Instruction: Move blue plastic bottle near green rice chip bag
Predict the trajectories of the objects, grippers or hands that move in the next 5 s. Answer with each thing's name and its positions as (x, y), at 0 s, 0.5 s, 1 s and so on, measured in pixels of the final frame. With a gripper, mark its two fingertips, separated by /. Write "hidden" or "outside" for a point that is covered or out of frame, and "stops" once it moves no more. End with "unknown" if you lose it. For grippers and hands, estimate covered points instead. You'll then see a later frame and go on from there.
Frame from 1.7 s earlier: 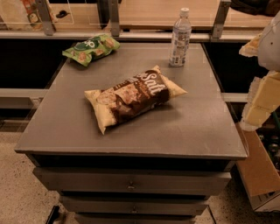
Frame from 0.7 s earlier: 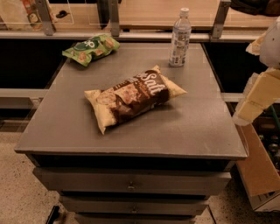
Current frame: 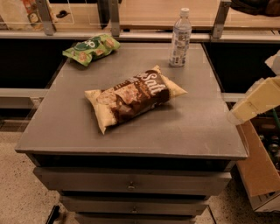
robot gripper: (231, 119)/(266, 62) (228, 113)/(273, 66) (225, 107)/(278, 70) (224, 97)/(278, 71) (224, 94)/(278, 72) (219, 91)/(278, 70) (205, 84)/(270, 63) (191, 78)/(254, 58) (182, 74)/(239, 54) (178, 68)/(230, 50) (176, 60)/(223, 44)

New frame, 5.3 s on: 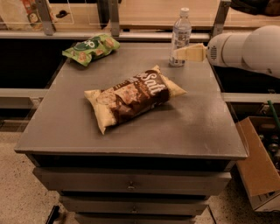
clear plastic water bottle: (180, 39) (180, 39) (180, 39) (180, 39) (180, 39) (180, 39) (180, 39) (181, 38) (182, 34) (179, 32) (173, 33)
robot gripper: (174, 55)/(219, 40) (172, 54)/(215, 38) (171, 51)/(212, 35) (170, 48)/(210, 32) (168, 46)/(206, 30) (166, 44)/(200, 29) (163, 42)/(194, 27) (170, 37)/(186, 29) (173, 33)/(184, 28) (170, 33)/(181, 27) (164, 35)/(175, 28)

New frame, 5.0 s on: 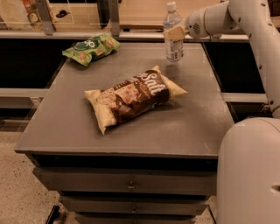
clear plastic water bottle: (173, 33) (164, 34) (154, 33) (146, 35) (137, 36) (129, 36) (123, 35) (117, 37) (112, 38) (107, 39) (101, 40)
robot gripper: (164, 35)/(175, 28) (156, 36)/(166, 28) (146, 35)/(156, 28) (137, 37)/(147, 29) (128, 38)/(138, 31) (120, 39)/(130, 31) (113, 38)/(124, 30) (107, 39)/(118, 32) (102, 40)/(112, 33) (96, 42)/(107, 34) (91, 43)/(101, 35)

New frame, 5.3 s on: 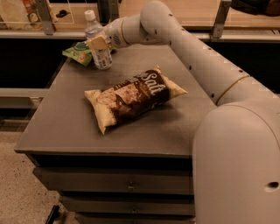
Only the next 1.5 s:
robot gripper: (87, 44)/(98, 36) (86, 44)/(96, 36) (86, 43)/(97, 35) (82, 51)/(99, 32)

